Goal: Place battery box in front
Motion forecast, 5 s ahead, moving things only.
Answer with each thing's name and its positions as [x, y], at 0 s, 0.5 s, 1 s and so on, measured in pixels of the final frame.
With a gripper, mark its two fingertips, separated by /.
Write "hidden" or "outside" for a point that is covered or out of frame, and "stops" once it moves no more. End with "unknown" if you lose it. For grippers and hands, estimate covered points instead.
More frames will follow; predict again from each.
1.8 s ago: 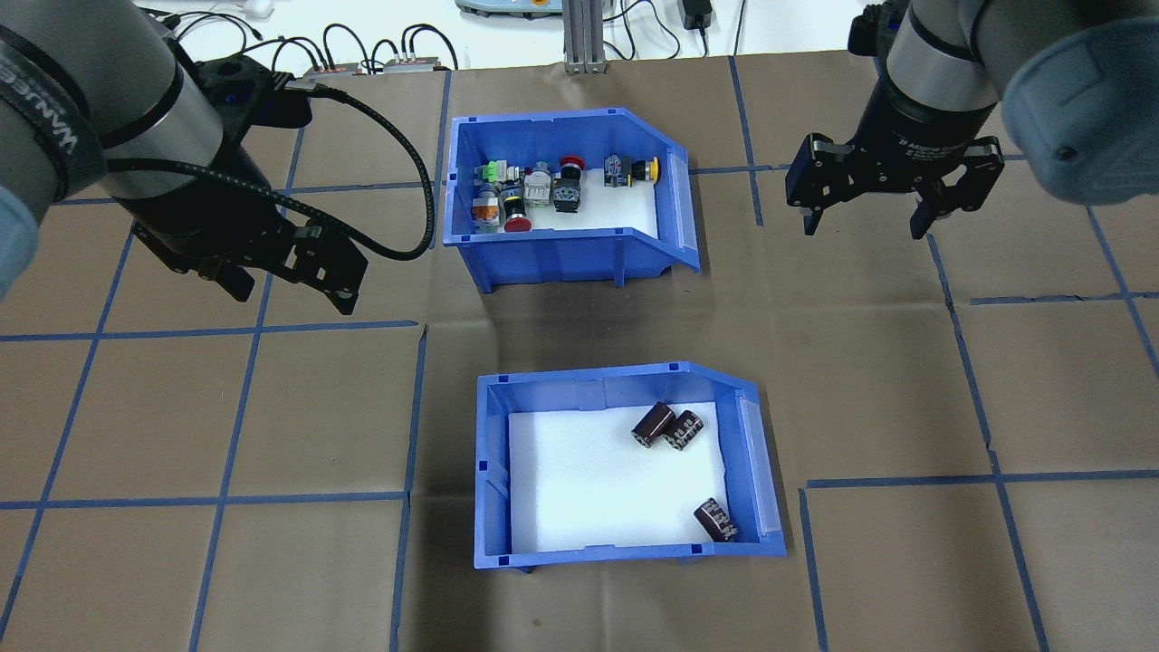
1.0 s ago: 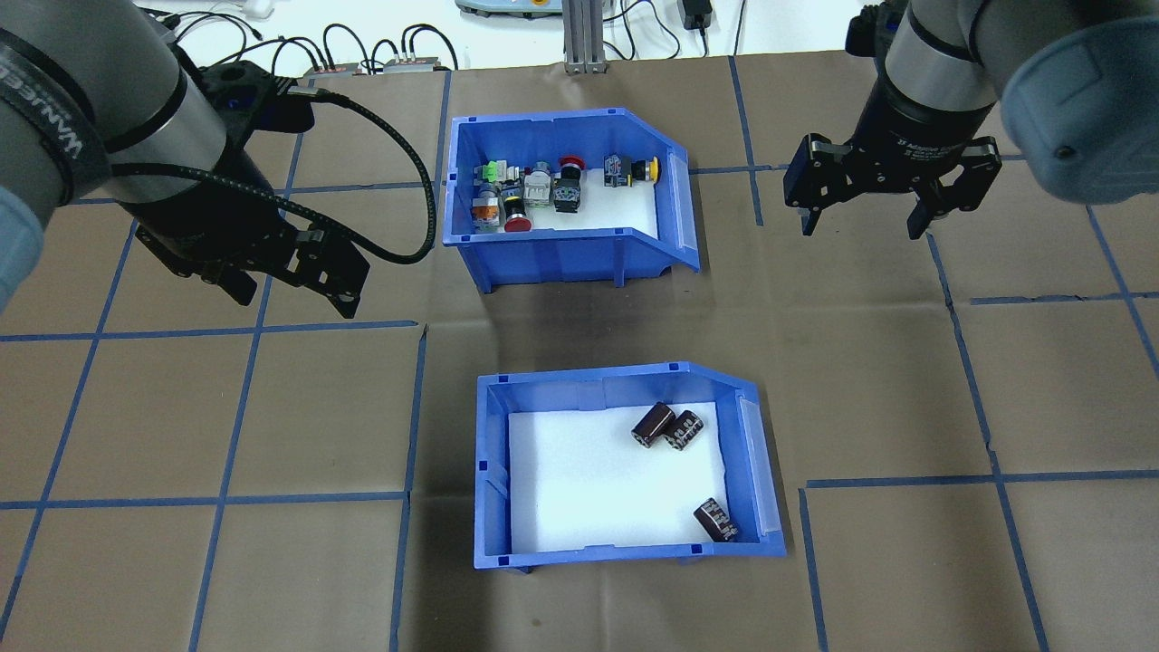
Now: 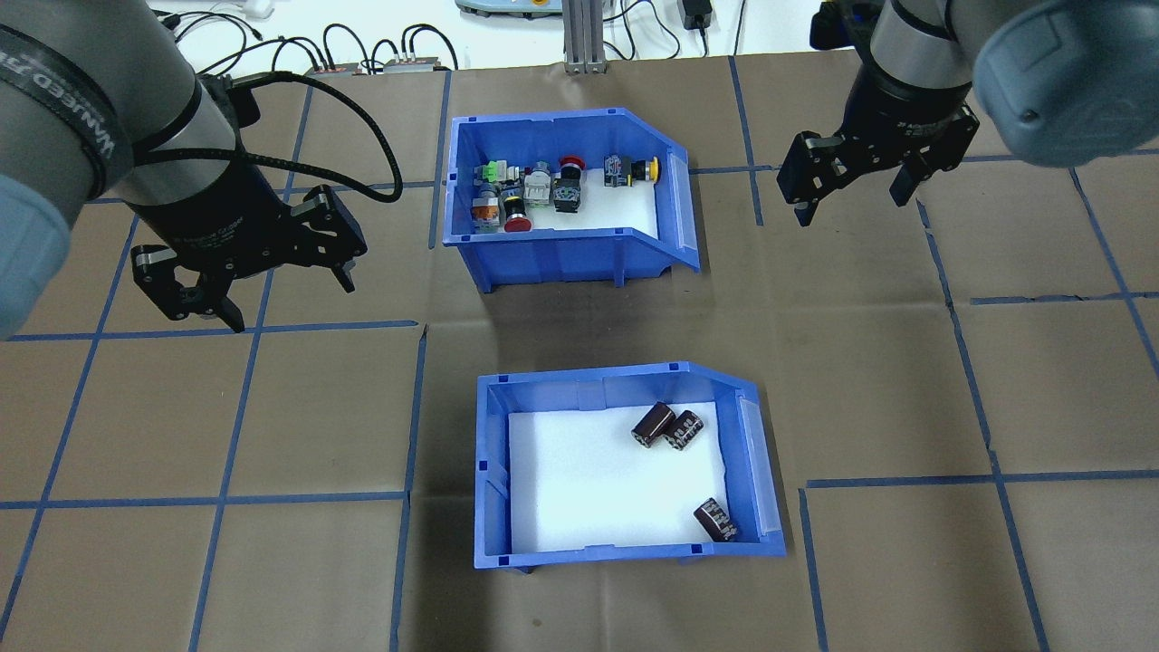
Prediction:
blue bin with batteries: [627, 465] [627, 465] [627, 465] [627, 465] [627, 465] [627, 465] [627, 465] [622, 456] [616, 446] [566, 398] [528, 309]
blue bin with push buttons: [570, 197] [570, 197] [570, 197] [570, 197] [570, 197] [570, 197] [570, 197] [595, 178] [623, 158] [722, 125] [868, 141]
left gripper: [239, 330]/[350, 290] [313, 384]/[396, 308] [440, 496]/[475, 392] [515, 586]/[525, 471] [573, 633]/[564, 511] [598, 619]/[582, 501] [610, 579]/[601, 523] [602, 564]/[596, 523] [592, 551]/[588, 520] [531, 504]/[530, 474] [488, 405]/[490, 377]
right gripper: [804, 225]/[898, 203] [791, 185]/[867, 150] [734, 159]/[781, 104] [626, 204]/[650, 137] [547, 250]/[556, 173] [532, 282]/[538, 200] [541, 272]/[543, 223] [565, 226]/[566, 188] [593, 179]/[592, 150] [703, 137]/[696, 108] [877, 151]/[866, 124]

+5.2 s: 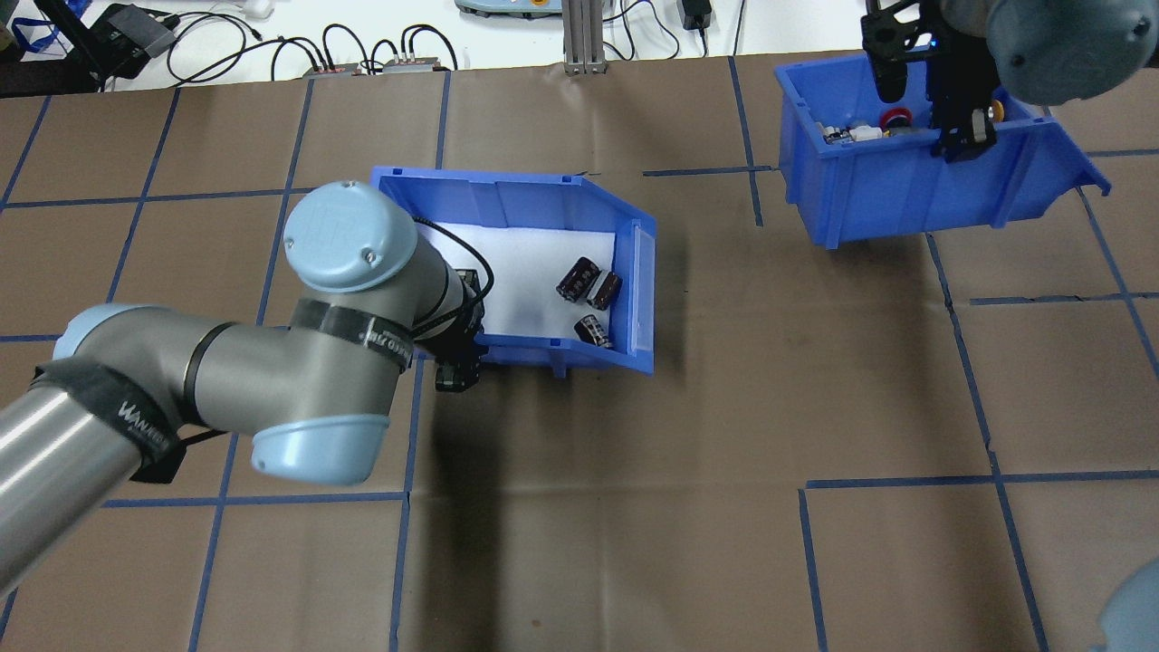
blue bin with batteries: [513, 270] [550, 196] [602, 165] [614, 185] stops
blue bin with push buttons: [933, 149] [950, 191] [956, 219] [957, 268] [939, 307] [897, 344] [810, 360] [693, 381] [661, 386] [659, 396] [659, 398]
left gripper: [471, 360]/[473, 333] [512, 277]/[513, 252] [567, 238]/[567, 214] [586, 247]/[586, 208] [538, 249]/[553, 185] [429, 247]/[478, 176] [263, 258]/[369, 212] [189, 267]/[304, 272] [196, 319]/[305, 339] [206, 324]/[313, 340] [210, 324]/[319, 333]
right gripper: [954, 159]/[942, 132] [980, 207]/[967, 177] [991, 240]/[978, 209] [991, 299]/[978, 266] [971, 357]/[959, 322] [922, 410]/[912, 376] [820, 444]/[814, 410] [679, 468]/[676, 435] [616, 471]/[616, 440] [616, 479]/[616, 447] [645, 491]/[656, 399]

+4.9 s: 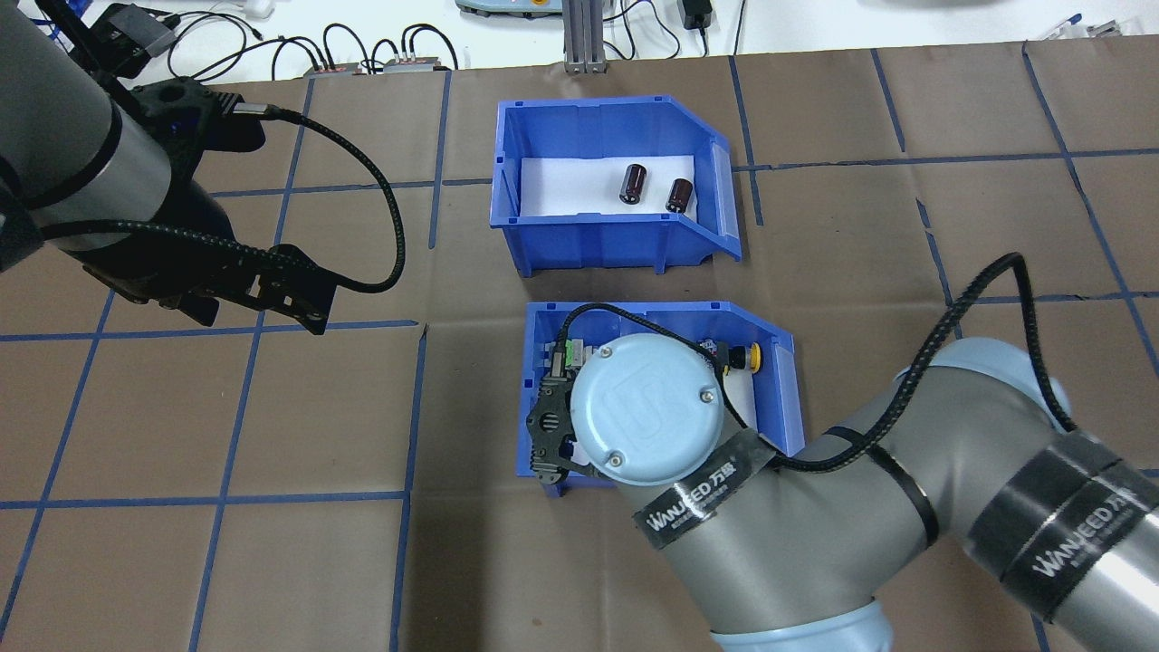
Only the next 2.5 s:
right gripper: [636, 496]/[643, 406] [715, 448]/[755, 346] [776, 324]/[866, 266] [807, 212]/[912, 199] stops

